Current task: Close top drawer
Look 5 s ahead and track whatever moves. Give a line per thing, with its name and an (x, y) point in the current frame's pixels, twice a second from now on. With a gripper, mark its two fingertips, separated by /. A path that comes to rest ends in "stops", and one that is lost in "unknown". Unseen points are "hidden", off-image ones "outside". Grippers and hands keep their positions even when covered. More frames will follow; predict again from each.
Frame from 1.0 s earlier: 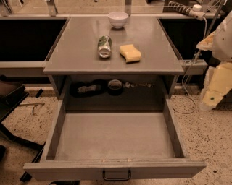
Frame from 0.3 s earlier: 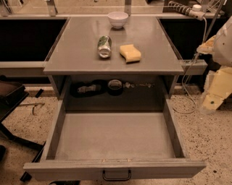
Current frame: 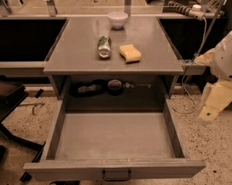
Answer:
robot gripper: (194, 61)/(201, 122) (188, 77)/(194, 140) (185, 87)/(190, 150) (180, 116)/(183, 176) (171, 137)/(181, 184) (171, 140)/(182, 184) (171, 151)/(182, 184) (168, 162)/(179, 184) (167, 163)/(175, 184) (169, 165)/(179, 184) (170, 169)/(180, 184)

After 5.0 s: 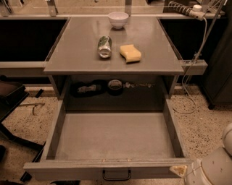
gray drawer with black handle: (115, 127) (115, 127) (115, 123) (115, 116) (115, 109) (115, 109) (115, 104) (115, 99) (115, 99) (115, 88) (114, 86)
robot gripper: (170, 169)/(180, 184) (166, 173)/(174, 184) (161, 169)/(169, 184) (156, 161)/(164, 184) (152, 152)/(159, 184) (148, 144)/(156, 184) (146, 135)/(150, 182) (141, 126)/(146, 172) (142, 124)/(146, 167) (144, 108)/(145, 149) (141, 106)/(142, 144)

